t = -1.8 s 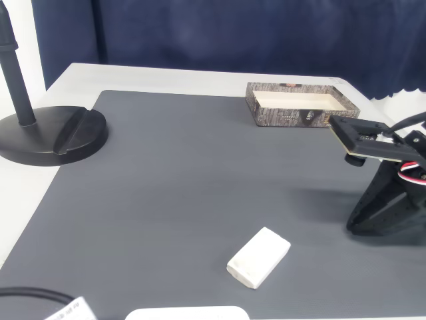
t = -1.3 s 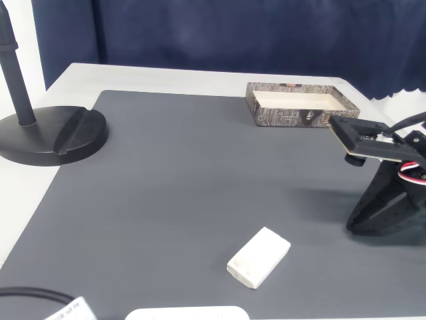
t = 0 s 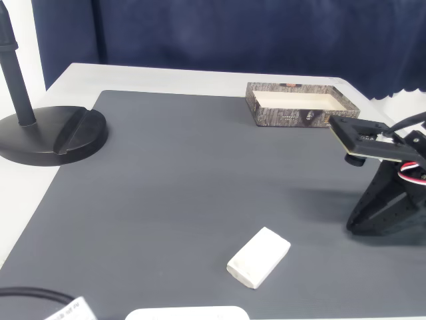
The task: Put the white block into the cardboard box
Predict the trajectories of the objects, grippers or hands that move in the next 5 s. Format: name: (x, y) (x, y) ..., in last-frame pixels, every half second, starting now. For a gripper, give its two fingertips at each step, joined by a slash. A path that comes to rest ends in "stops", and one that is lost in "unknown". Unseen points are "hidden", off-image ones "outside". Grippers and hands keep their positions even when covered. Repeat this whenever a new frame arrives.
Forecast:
black robot gripper: (348, 227)/(353, 233) (348, 227)/(353, 233) (355, 230)/(361, 235) (355, 224)/(361, 229) (336, 216)/(341, 222) (305, 209)/(310, 215) (285, 213)/(291, 219) (266, 218)/(271, 223) (265, 221)/(274, 227) (270, 225)/(282, 232) (275, 228)/(291, 237)

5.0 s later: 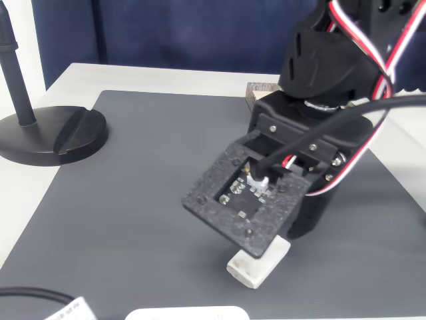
black robot gripper: (275, 228)/(291, 237) (269, 225)/(296, 239) (263, 222)/(302, 242) (258, 219)/(307, 244) (257, 219)/(310, 245) (256, 219)/(313, 246) (252, 224)/(313, 252) (248, 229)/(313, 257) (245, 234)/(312, 263) (244, 239)/(312, 269) (242, 243)/(312, 274)

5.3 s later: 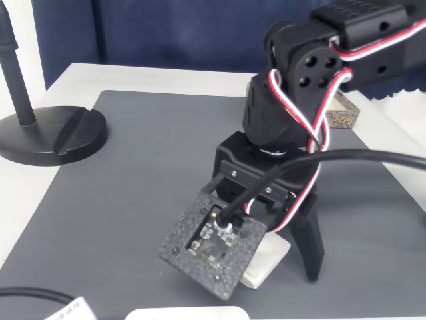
white block: (259, 258) (259, 258) (259, 258) (258, 258) (257, 258) (257, 257) (259, 254) (261, 250) (264, 246) (276, 200) (290, 143)
black robot gripper: (242, 246)/(312, 278) (239, 248)/(309, 281) (238, 249)/(304, 282) (240, 249)/(290, 277) (242, 250)/(281, 273) (243, 250)/(279, 271) (246, 247)/(280, 267) (248, 242)/(282, 263) (251, 238)/(284, 258) (266, 191)/(291, 211) (284, 133)/(300, 153)

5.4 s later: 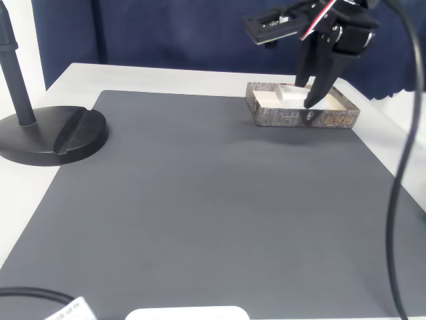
white block: (301, 97) (301, 95) (302, 92) (302, 93) (300, 100) (299, 104) (298, 106) stops
black robot gripper: (299, 86)/(307, 107) (299, 84)/(306, 103) (300, 83)/(306, 99) (300, 85)/(305, 100) (298, 92)/(304, 107) (297, 96)/(303, 111) (296, 94)/(303, 110) (294, 84)/(304, 104) (292, 75)/(305, 97) (305, 80)/(313, 93) (317, 84)/(321, 89)

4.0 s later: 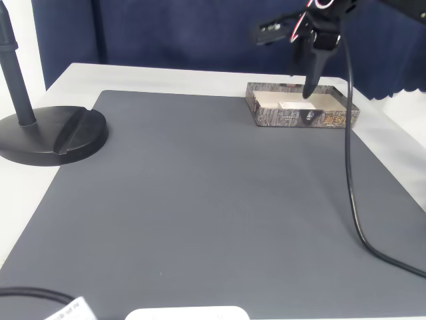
black robot gripper: (292, 75)/(305, 97) (305, 80)/(313, 93) (317, 84)/(321, 89) (335, 123)/(340, 127) (357, 163)/(364, 169) (374, 198)/(383, 204) (367, 211)/(375, 217) (354, 216)/(361, 223) (340, 222)/(346, 229) (344, 228)/(350, 234) (348, 231)/(355, 237)

